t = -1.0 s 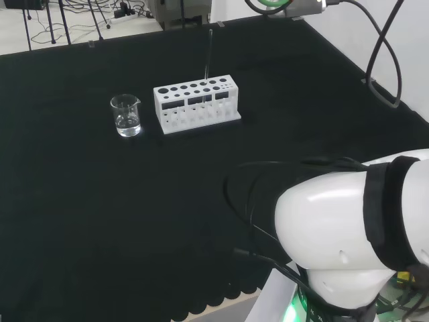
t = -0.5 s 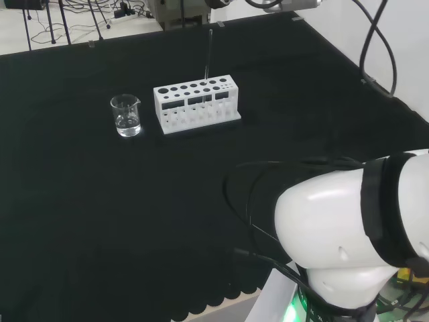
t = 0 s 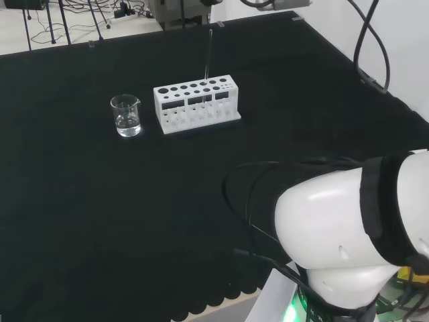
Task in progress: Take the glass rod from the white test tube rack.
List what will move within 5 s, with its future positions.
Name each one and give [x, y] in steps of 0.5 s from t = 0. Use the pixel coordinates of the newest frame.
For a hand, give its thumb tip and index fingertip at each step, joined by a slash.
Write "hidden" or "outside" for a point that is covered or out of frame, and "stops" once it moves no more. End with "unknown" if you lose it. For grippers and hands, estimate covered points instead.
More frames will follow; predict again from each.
clear glass rod: [207, 71] [207, 71] [207, 71] [207, 71] [207, 71] [207, 71] [207, 71] [206, 71] [205, 70] [204, 67] [203, 63]
five-fingered robot hand: outside outside outside outside [209, 8]/[204, 1] [209, 16]/[204, 8] [208, 31]/[204, 19] [207, 45]/[203, 29] [207, 46]/[202, 32] [206, 41]/[202, 31] [205, 36]/[201, 29]

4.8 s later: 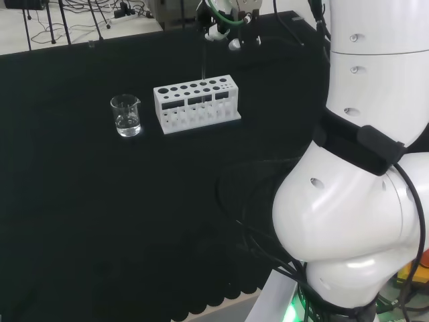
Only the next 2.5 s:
clear glass rod: [204, 66] [203, 60] [202, 53] [202, 45] [195, 35] [190, 26]
five-fingered robot hand: [206, 38]/[202, 31] [205, 33]/[200, 25] [203, 28]/[199, 20] [202, 21]/[198, 13] outside outside

